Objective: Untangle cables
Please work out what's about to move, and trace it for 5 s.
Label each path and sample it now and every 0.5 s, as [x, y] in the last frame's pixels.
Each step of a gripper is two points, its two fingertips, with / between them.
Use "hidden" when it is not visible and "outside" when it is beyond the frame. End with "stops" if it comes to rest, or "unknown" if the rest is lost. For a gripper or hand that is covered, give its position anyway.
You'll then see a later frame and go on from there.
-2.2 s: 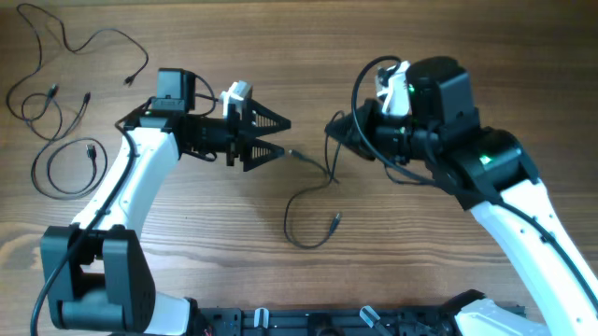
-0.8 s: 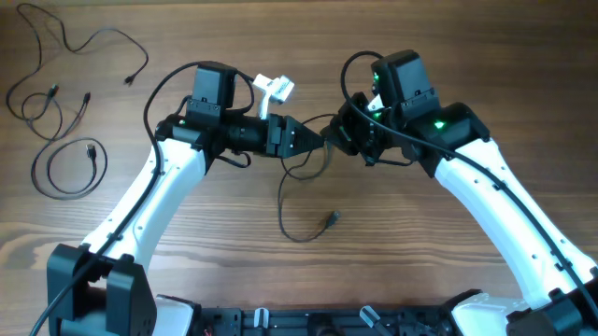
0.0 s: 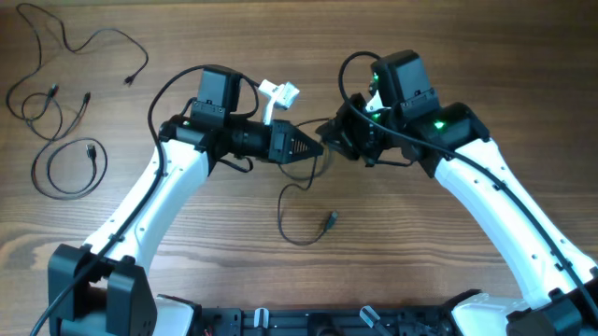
black USB cable: [306, 184] [247, 156] [194, 179] [157, 209] [123, 233] [77, 245] [67, 248] stops
robot's left gripper: [322, 150]/[322, 150] [214, 113]/[214, 113] [134, 136]/[134, 136] [86, 185]/[86, 185] outside outside outside outside [130, 196]/[152, 159] [203, 236]/[246, 255] [94, 227]/[143, 191]
robot's right gripper: [318, 130]/[324, 139] [350, 122]/[384, 156] [353, 127]/[389, 158] [354, 129]/[390, 160] [354, 130]/[390, 161] [353, 126]/[389, 156] [354, 127]/[390, 156] [354, 140]/[395, 162] [383, 149]/[426, 160] [439, 216]/[488, 226] [440, 207]/[487, 217]

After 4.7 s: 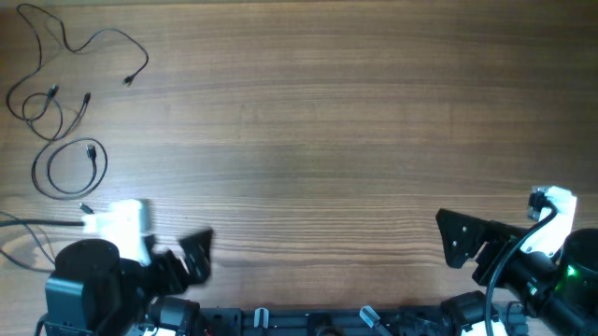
robot's left gripper: [158, 236]/[210, 229] [91, 228]/[140, 192] [91, 229]/[139, 192] [91, 229]/[140, 192] [91, 229]/[140, 192] [91, 229]/[140, 192] [91, 229]/[140, 192] [91, 229]/[140, 192] [91, 229]/[140, 192] [91, 231]/[140, 195] [119, 212]/[176, 202]
robot's right gripper: [440, 211]/[487, 222] [440, 207]/[487, 217] [450, 199]/[500, 212] [413, 168]/[461, 157] [403, 179]/[452, 161] [403, 182]/[452, 166] [429, 174]/[482, 168] [436, 172]/[489, 170] stops

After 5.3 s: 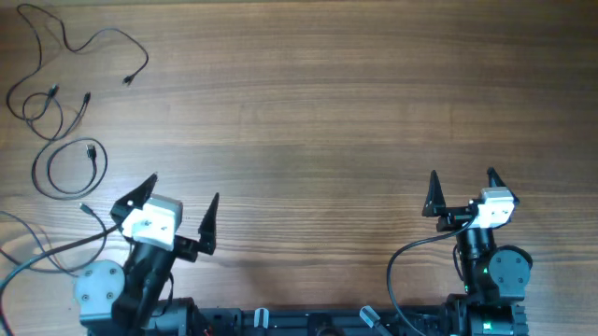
robot's left gripper: [156, 176]/[214, 194] [159, 169]/[213, 180] [164, 178]/[214, 180] [148, 180]/[200, 177] [146, 180]/[198, 177] [147, 180]/[198, 177] [154, 179]/[205, 178] stops

